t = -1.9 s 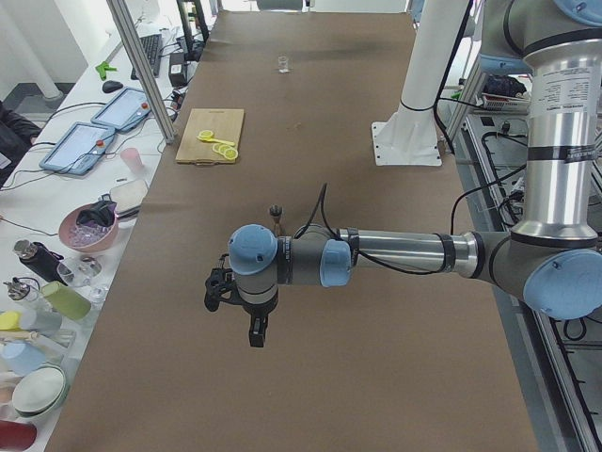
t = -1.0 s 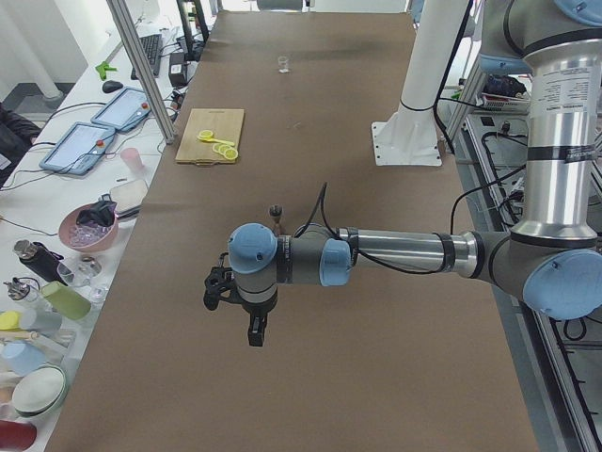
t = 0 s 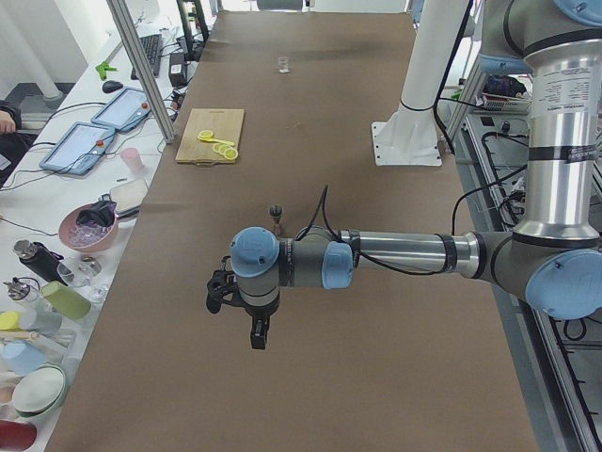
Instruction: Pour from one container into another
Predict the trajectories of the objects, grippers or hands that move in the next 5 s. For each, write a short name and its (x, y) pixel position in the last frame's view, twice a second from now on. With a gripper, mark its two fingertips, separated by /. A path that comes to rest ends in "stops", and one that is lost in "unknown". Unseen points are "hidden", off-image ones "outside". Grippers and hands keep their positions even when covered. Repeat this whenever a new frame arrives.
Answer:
robot's left gripper: (262, 341)/(268, 305) (260, 339)/(266, 303) (251, 331)/(258, 296) (235, 319)/(246, 285) (229, 307)/(240, 274) (237, 275)/(246, 244) (243, 246)/(250, 219) (242, 225)/(249, 200) (245, 212)/(252, 189) (253, 211)/(260, 189) (258, 209)/(264, 188)
robot's right gripper: (308, 8)/(307, 1) (308, 9)/(308, 1) (308, 9)/(308, 1) (308, 9)/(308, 1) (304, 8)/(302, 1) (302, 19)/(296, 11) (300, 32)/(292, 25) (292, 43)/(282, 36) (285, 52)/(274, 46) (284, 49)/(273, 44) (295, 44)/(284, 39)

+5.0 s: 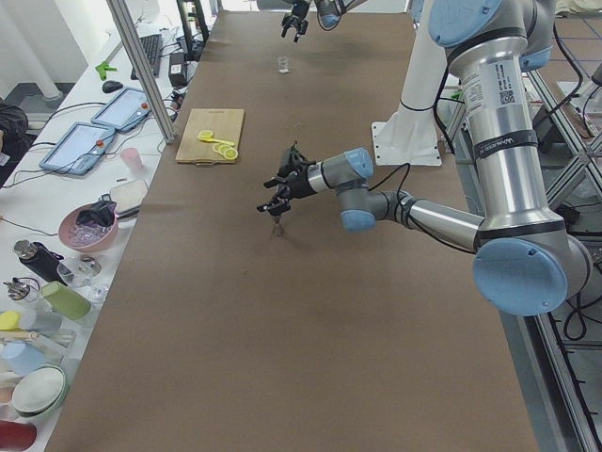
robot's left gripper: (258, 209)/(264, 187) (259, 210)/(265, 190) (260, 214)/(266, 193) (265, 220)/(269, 199) (265, 222)/(270, 202) (265, 227)/(269, 207) (268, 232)/(271, 212) (271, 231)/(273, 212) (270, 230)/(272, 213) (269, 226)/(270, 217) (269, 224)/(269, 219)
robot's right gripper: (295, 44)/(283, 39) (293, 44)/(282, 39) (292, 53)/(281, 48) (292, 58)/(281, 53) (289, 62)/(278, 57) (288, 63)/(277, 58) (290, 67)/(279, 62) (291, 70)/(280, 65) (289, 71)/(279, 65) stops

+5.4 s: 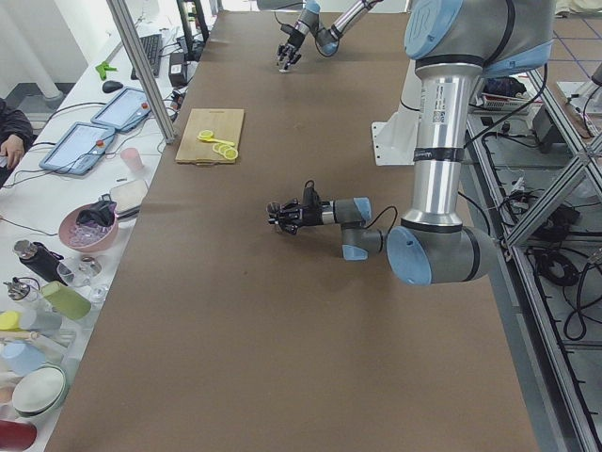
steel jigger: (276, 218) (276, 209) (276, 201) (280, 188) (284, 175) (288, 161) (290, 145) (283, 132) hidden hidden hidden
small clear glass cup: (283, 64) (279, 61) (275, 58) (273, 55) (271, 52) (269, 50) (268, 52) (268, 55) (268, 58) (268, 60) (269, 63)
robot's left gripper: (269, 221)/(269, 217) (269, 213)/(270, 208) (269, 205)/(270, 200) (270, 194)/(271, 189) (276, 180)/(278, 176) (283, 165)/(286, 161) (287, 148)/(291, 145) (278, 134)/(282, 133) (267, 125)/(272, 124) (260, 118)/(265, 118) (260, 115)/(265, 115)
robot's right gripper: (285, 71)/(279, 68) (283, 70)/(277, 66) (278, 66)/(271, 63) (276, 62)/(269, 60) (275, 57)/(268, 55) (272, 58)/(264, 56) (272, 58)/(264, 56) (272, 63)/(264, 61) (269, 67)/(261, 65) (271, 70)/(263, 68) (277, 72)/(267, 70)

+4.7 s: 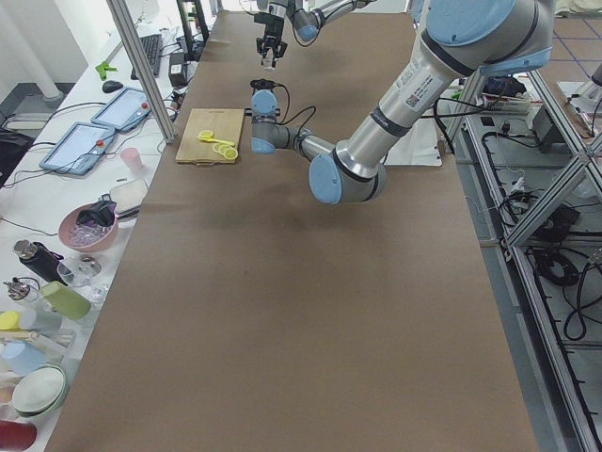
small clear glass cup: (268, 61) (269, 64) (270, 67) (272, 69) (274, 71) stops
robot's left gripper: (260, 116)/(265, 116) (259, 114)/(264, 114) (264, 113)/(269, 114) (271, 110)/(276, 110) (274, 106)/(279, 107) stops
robot's right gripper: (274, 69)/(264, 68) (277, 73)/(268, 71) (278, 77)/(268, 76) (277, 81)/(267, 80) (280, 83)/(270, 82) (285, 82)/(274, 81) stops

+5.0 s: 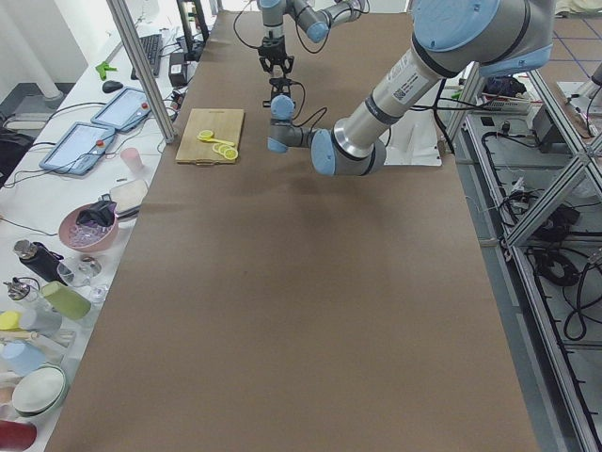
robot's right gripper: (286, 83)/(275, 83) (285, 84)/(275, 84) (287, 83)/(276, 83) (288, 83)/(277, 83) (289, 82)/(278, 83) (289, 82)/(279, 82) (289, 82)/(278, 83) (289, 83)/(278, 83) (288, 80)/(277, 81) (285, 78)/(274, 78) (284, 71)/(273, 71)

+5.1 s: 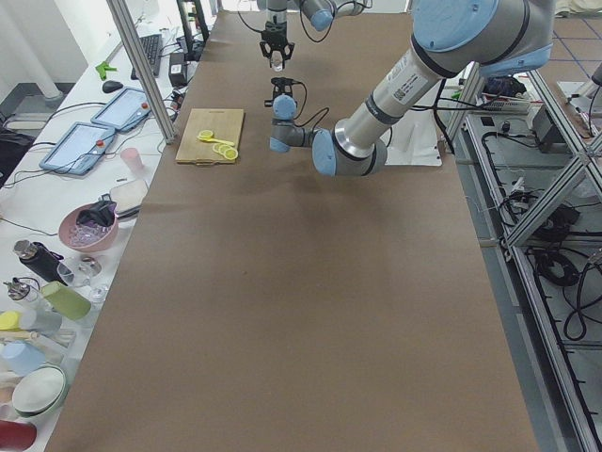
steel jigger: hidden hidden hidden hidden hidden hidden (304, 155) (302, 169) (299, 184) (296, 197) (293, 204)
small clear glass cup: (277, 61) (278, 53) (279, 46) (280, 40) (280, 40) (281, 40) (281, 40) (280, 45) (280, 49) (281, 52) (281, 54)
robot's left gripper: (278, 104)/(283, 104) (278, 102)/(283, 103) (278, 105)/(283, 106) (280, 115)/(285, 115) (285, 125)/(290, 125) (292, 137)/(297, 137) (299, 157)/(304, 156) (296, 173)/(300, 171) (290, 187)/(293, 184) (288, 203)/(290, 199) (286, 212)/(287, 208)
robot's right gripper: (284, 70)/(273, 69) (282, 58)/(272, 56) (283, 53)/(274, 50) (283, 48)/(275, 44) (284, 48)/(277, 43) (282, 47)/(276, 43) (282, 48)/(276, 44) (280, 52)/(275, 48) (281, 58)/(275, 54) stops

